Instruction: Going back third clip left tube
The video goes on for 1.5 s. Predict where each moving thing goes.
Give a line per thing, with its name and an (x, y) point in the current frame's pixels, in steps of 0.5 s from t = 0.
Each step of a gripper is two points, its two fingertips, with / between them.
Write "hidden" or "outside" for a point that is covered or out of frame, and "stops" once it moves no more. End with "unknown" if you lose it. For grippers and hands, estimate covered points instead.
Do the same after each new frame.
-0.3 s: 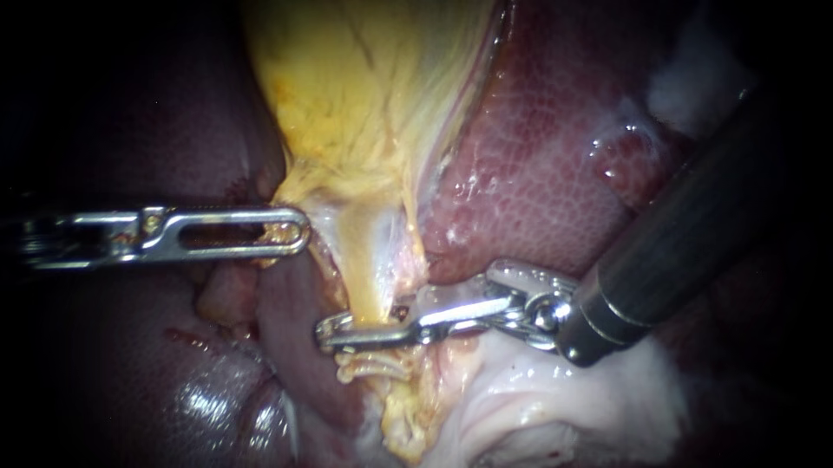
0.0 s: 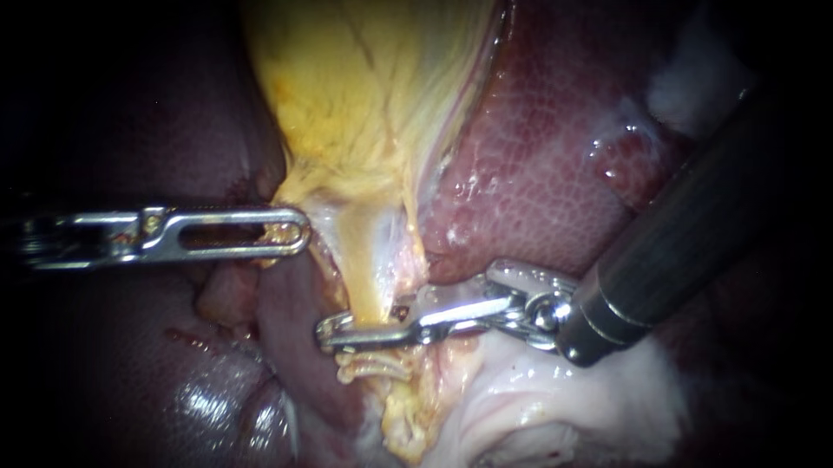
white surgical clip: (362, 331) (374, 303) stops
right gripper: (320, 326)/(321, 344) (338, 287)/(342, 344) (415, 255)/(423, 321) (492, 222)/(504, 298)

